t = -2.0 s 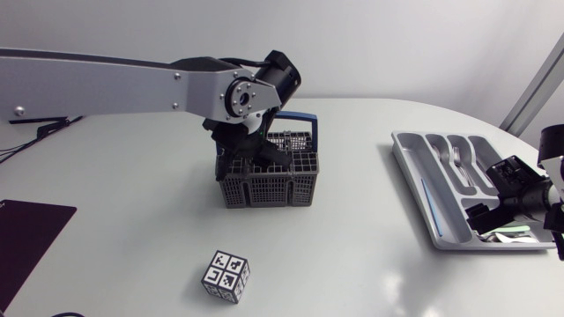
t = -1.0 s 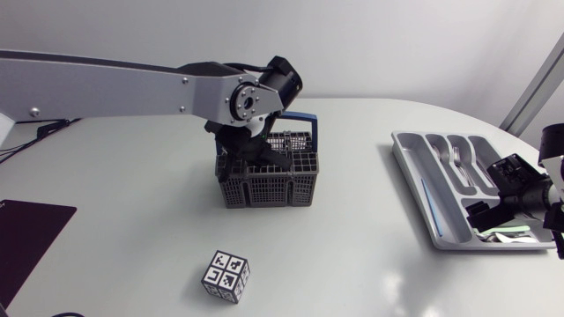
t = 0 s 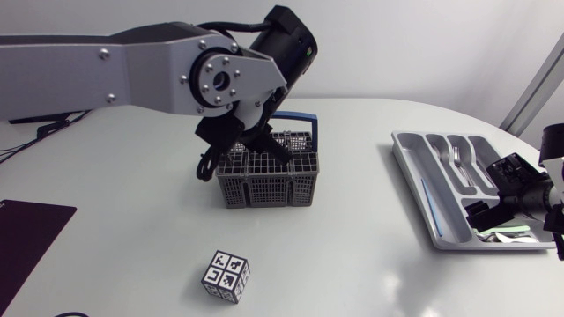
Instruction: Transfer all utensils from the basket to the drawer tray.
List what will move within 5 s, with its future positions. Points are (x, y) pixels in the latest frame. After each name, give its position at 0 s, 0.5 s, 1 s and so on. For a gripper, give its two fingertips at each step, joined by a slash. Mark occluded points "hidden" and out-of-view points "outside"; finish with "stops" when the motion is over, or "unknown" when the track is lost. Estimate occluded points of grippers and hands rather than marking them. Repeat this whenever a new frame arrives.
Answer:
small metal spoon: hidden hidden hidden (290, 185) (295, 188) (300, 191) (344, 199) (399, 209) (453, 218) (480, 225) (499, 232)
robot's left gripper: (247, 127)/(247, 128) (230, 85)/(230, 86) (259, 121)/(259, 121) (279, 167)/(279, 167) (284, 171)/(284, 171) (284, 171)/(284, 171) (277, 152)/(289, 154) (232, 111)/(253, 110) (217, 121)/(235, 133) (216, 138)/(224, 163) (216, 142)/(216, 172)
robot's right gripper: (471, 214)/(511, 197) (441, 206)/(479, 184) (357, 182)/(389, 149) (299, 189)/(322, 155) (288, 195)/(300, 175) (292, 191)/(294, 187) (295, 200)/(295, 199) (348, 205)/(348, 204) (438, 221)/(438, 221) (490, 232)/(490, 231) (502, 234)/(501, 231)

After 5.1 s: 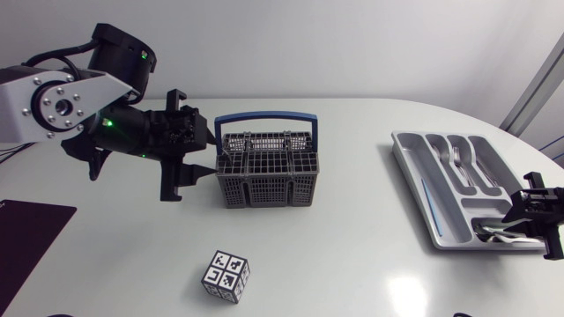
small metal spoon: (231, 171) (231, 171) (231, 170) (231, 167) (232, 162) (236, 146) (241, 131) (267, 144) (302, 168) (313, 169) (342, 179)
robot's left gripper: (217, 141)/(216, 171) (220, 134)/(214, 161) (229, 145)/(221, 168) (233, 135)/(223, 157) (228, 125)/(219, 148) (223, 108)/(213, 135) (216, 73)/(216, 108) (252, 110)/(252, 110) (278, 146)/(278, 146) (288, 145)/(288, 145) (286, 143)/(287, 143)
robot's right gripper: (503, 234)/(502, 226) (493, 219)/(493, 189) (441, 223)/(442, 184) (434, 226)/(435, 188) (434, 232)/(435, 192) (434, 230)/(436, 188) (422, 230)/(426, 186) (371, 211)/(388, 168) (309, 182)/(335, 143) (298, 170)/(310, 154) (300, 162)/(302, 160)

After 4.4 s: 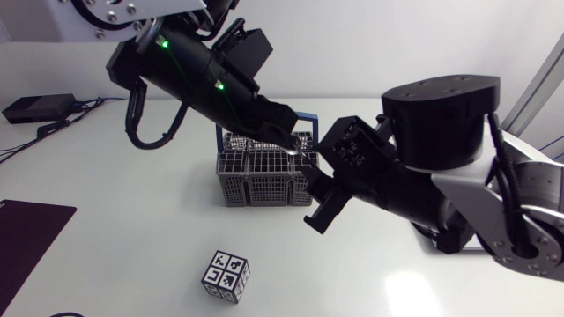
small metal spoon: (308, 166) (337, 177) (365, 188) (398, 199) (445, 210) (491, 221) (517, 228) (512, 231) (507, 234) stops
robot's left gripper: (286, 143)/(286, 143) (288, 146)/(288, 146) (281, 122)/(281, 122) (241, 102)/(241, 102) (207, 114)/(207, 114) (177, 128)/(177, 128) (154, 131)/(154, 131) (133, 144)/(133, 144) (117, 156)/(117, 156) (109, 168)/(109, 168) (107, 180)/(107, 180)
robot's right gripper: (299, 169)/(314, 150) (301, 162)/(303, 159) (307, 186)/(307, 185) (391, 197)/(391, 197) (461, 222)/(461, 222) (507, 231)/(507, 230) (506, 233)/(505, 228) (503, 232)/(502, 208) (470, 220)/(483, 180) (444, 192)/(479, 158) (451, 179)/(504, 155)

